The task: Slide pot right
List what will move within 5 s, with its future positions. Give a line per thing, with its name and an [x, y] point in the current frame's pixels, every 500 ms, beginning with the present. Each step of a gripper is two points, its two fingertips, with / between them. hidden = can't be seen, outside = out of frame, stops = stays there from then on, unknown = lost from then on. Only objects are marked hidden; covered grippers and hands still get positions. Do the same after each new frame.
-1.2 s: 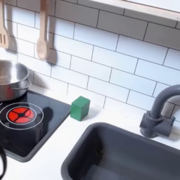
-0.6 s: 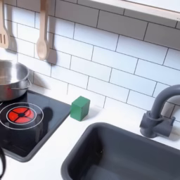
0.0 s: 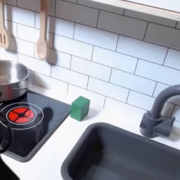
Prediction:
gripper: outside outside outside/[16, 148] outside/[24, 122] outside/[21, 106] outside/[12, 92] outside/[7, 84] outside/[3, 77] outside/[0, 78] outside/[2, 75] outside/[3, 75]

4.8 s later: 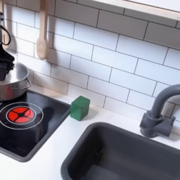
stainless steel pot: [4, 80] [4, 80] [4, 80] [5, 80] [5, 81] [6, 83] [9, 86] [14, 90] [20, 94] [26, 97] [32, 101]
gripper: outside/[3, 75] outside/[5, 73] outside/[12, 76] outside/[13, 80] outside/[12, 82] outside/[13, 85] outside/[19, 92] [7, 89]/[27, 95] [15, 91]/[34, 97] [24, 95]/[43, 102] [34, 98]/[53, 105]

